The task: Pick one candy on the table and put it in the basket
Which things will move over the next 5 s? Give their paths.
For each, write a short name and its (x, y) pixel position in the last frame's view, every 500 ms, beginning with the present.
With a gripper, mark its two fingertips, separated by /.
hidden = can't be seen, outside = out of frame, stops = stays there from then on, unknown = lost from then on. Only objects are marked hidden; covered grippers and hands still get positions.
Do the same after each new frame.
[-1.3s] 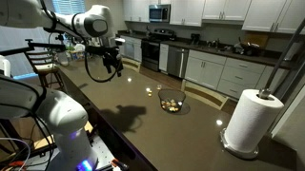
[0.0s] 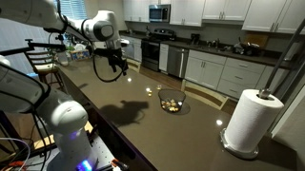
gripper: (125, 75)/(116, 72) (139, 75)/(130, 72) (150, 79)/(141, 75) (147, 81)/(138, 77) (146, 83)/(137, 79) (148, 86)/(139, 82) (150, 89)/(141, 87) (154, 91)/(144, 89) (154, 92)/(144, 90) (151, 95)/(143, 93) (147, 96)/(144, 95)

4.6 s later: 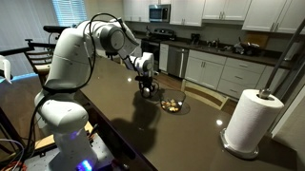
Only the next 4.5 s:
small gold-wrapped candy: (150, 95) (149, 95) (149, 93) (152, 88) (157, 81) (158, 76) (159, 82) (168, 88) (170, 94) (170, 104)
gripper: (150, 96)/(143, 94) (147, 96)/(145, 95) (147, 95)/(146, 94) (153, 87)/(152, 87) (160, 80)/(159, 80) (159, 79)/(158, 78) (158, 83)/(157, 83) (169, 90)/(168, 90) (172, 92)/(169, 90) (172, 92)/(166, 87)

